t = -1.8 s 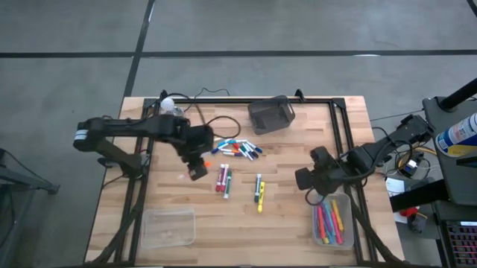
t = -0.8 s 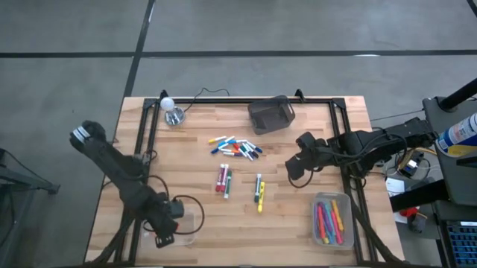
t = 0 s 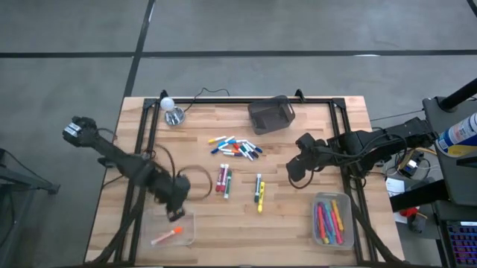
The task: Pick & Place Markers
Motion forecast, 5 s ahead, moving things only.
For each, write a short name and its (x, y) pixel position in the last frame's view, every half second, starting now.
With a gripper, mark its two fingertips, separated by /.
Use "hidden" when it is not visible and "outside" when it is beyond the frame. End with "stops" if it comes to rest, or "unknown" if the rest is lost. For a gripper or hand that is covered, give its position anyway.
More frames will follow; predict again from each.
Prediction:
dark red marker: (220, 178) (220, 178) (220, 178) (218, 177) (212, 174) (198, 171) (182, 186) (173, 215) (174, 232) (178, 237) (178, 237)
pink marker: (224, 178) (224, 178) (224, 178) (229, 180) (239, 185) (245, 188) stops
green marker: (228, 184) (228, 184) (228, 184) (237, 187) (251, 192) stops
robot's left gripper: (179, 203)/(181, 208) (212, 169)/(216, 170) (218, 172)/(223, 174) (219, 173)/(223, 176) (213, 173)/(215, 174) (201, 165)/(202, 166) (187, 178)/(188, 179) (174, 217)/(174, 219) (173, 223)/(174, 227) (169, 223)/(173, 230) (217, 188)/(223, 192)
robot's right gripper: (287, 165)/(296, 158) (287, 163)/(296, 156) (287, 162)/(296, 155) (287, 162)/(296, 155) (287, 161)/(296, 154) (287, 158)/(296, 151) (286, 152)/(295, 145) (286, 150)/(295, 143) (286, 151)/(295, 144) (288, 157)/(295, 148) (288, 159)/(295, 151)

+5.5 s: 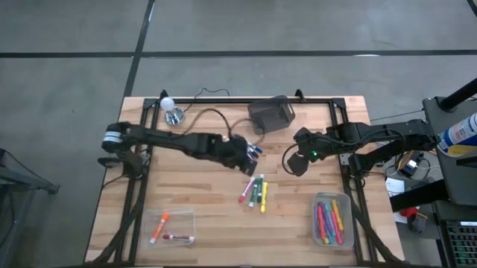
pink marker: (247, 189) (247, 189) (245, 189) (242, 189) (227, 196) (200, 214) hidden (177, 226) (177, 224) (177, 221) (177, 220)
robot's left gripper: (247, 163)/(252, 166) (250, 182)/(256, 185) (246, 191)/(251, 195) (239, 192)/(241, 194) (230, 194)/(232, 196) (192, 215)/(194, 218) (171, 234)/(173, 237) (164, 235)/(167, 238) (166, 223)/(172, 229) (196, 196)/(203, 199) (207, 180)/(212, 184)
robot's right gripper: (289, 162)/(296, 154) (314, 166)/(320, 155) (319, 163)/(325, 152) (317, 160)/(324, 151) (311, 157)/(318, 149) (307, 160)/(313, 151) (303, 161)/(309, 152) (303, 163)/(309, 153) (297, 163)/(302, 153) (277, 163)/(283, 155) (265, 180)/(273, 174)

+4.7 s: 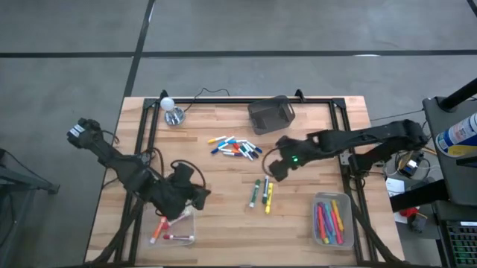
green marker: (255, 193) (255, 193) (255, 193) (255, 193) (252, 192) (250, 192) (251, 193) (252, 193) (252, 193) (252, 193) (241, 192)
dark teal marker: (266, 189) (266, 189) (266, 189) (266, 191) (268, 191) (270, 190) (269, 190) (268, 191) (268, 191) (268, 191) (251, 184)
yellow marker: (269, 198) (269, 198) (269, 198) (271, 199) (285, 198) (300, 196) (306, 196) (310, 195) stops
robot's left gripper: (205, 188)/(211, 191) (207, 179)/(212, 183) (207, 179)/(212, 183) (207, 178)/(212, 182) (207, 174)/(213, 179) (208, 172)/(213, 177) stops
robot's right gripper: (271, 171)/(279, 165) (262, 185)/(271, 178) (263, 184)/(271, 178) (264, 185)/(270, 180) (261, 182)/(263, 181) (257, 177)/(257, 177) (260, 187)/(263, 184) (262, 190)/(266, 182) (267, 193)/(270, 186) (267, 194)/(269, 190) (258, 189)/(259, 187)

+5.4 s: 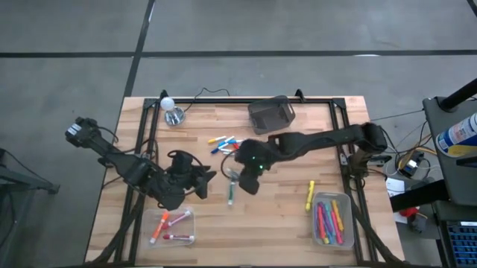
green marker: (232, 191) (219, 189) (209, 188) (212, 189) (215, 189) (212, 189) stops
dark teal marker: (238, 179) (224, 146) (222, 150) (221, 150) (219, 151) (198, 184) (171, 226) (173, 233) (180, 231) stops
robot's left gripper: (210, 167)/(216, 171) (215, 154)/(219, 161) (211, 140)/(216, 149) (214, 134)/(218, 142) (215, 138)/(217, 141) (208, 170)/(209, 172) (179, 226)/(181, 229) (178, 221)/(180, 226) (187, 200)/(191, 207) (213, 176)/(219, 179) (209, 181)/(214, 183)
robot's right gripper: (240, 180)/(240, 179) (226, 152)/(227, 150) (224, 152)/(224, 150) (222, 153)/(222, 150) (221, 159)/(222, 151) (238, 169)/(239, 158) (238, 171)/(239, 162) (237, 171)/(238, 162) (237, 170)/(238, 162) (250, 165)/(252, 158) (261, 155)/(263, 149)

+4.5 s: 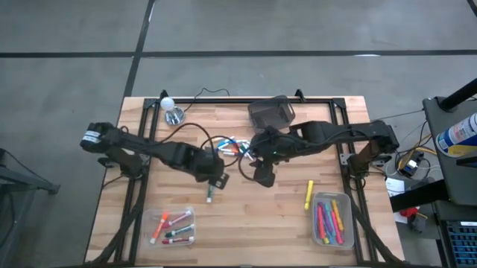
green marker: (210, 188) (210, 188) (212, 188) (205, 192) (195, 197) (190, 200) (190, 200) (195, 196) (202, 191) (195, 201) (179, 221)
robot's left gripper: (213, 176)/(219, 179) (209, 181)/(214, 183) (209, 182)/(215, 183) (213, 186)/(219, 188) (204, 189)/(209, 192) (181, 191)/(188, 193) (187, 198)/(193, 198) (191, 191)/(196, 191) (201, 183)/(203, 184) (203, 186)/(204, 187) (179, 221)/(180, 223)
robot's right gripper: (250, 165)/(252, 158) (261, 155)/(263, 149) (262, 153)/(264, 147) (262, 153)/(264, 147) (262, 153)/(265, 147) (262, 153)/(264, 147) (263, 153)/(265, 147) (264, 152)/(265, 145) (264, 150)/(266, 143) (263, 145)/(266, 139) (262, 144)/(264, 138)

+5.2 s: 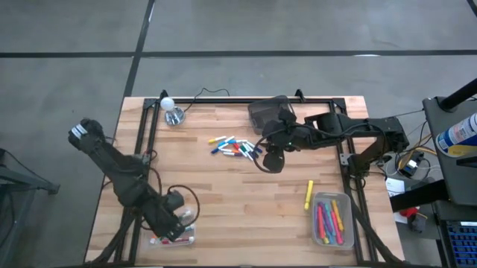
yellow marker: (309, 195) (309, 195) (309, 195) (309, 195) (309, 195) (309, 195) (304, 194) (297, 193) (293, 194) (305, 203) (331, 214)
robot's left gripper: (175, 225)/(176, 227) (165, 222)/(169, 227) (174, 212)/(180, 218) (212, 181)/(217, 185) (230, 132)/(233, 140) (229, 111)/(231, 120) (228, 112)/(230, 121) (228, 112)/(229, 121) (228, 112)/(229, 121) (228, 114)/(229, 123) (228, 118)/(229, 127)
robot's right gripper: (261, 144)/(263, 138) (263, 146)/(266, 139) (282, 157)/(286, 152) (305, 178)/(308, 173) (302, 183)/(307, 181) (301, 183)/(313, 183) (299, 188)/(310, 188) (294, 189)/(298, 188) (287, 184)/(289, 184) (299, 196)/(301, 195) (327, 209)/(330, 208)

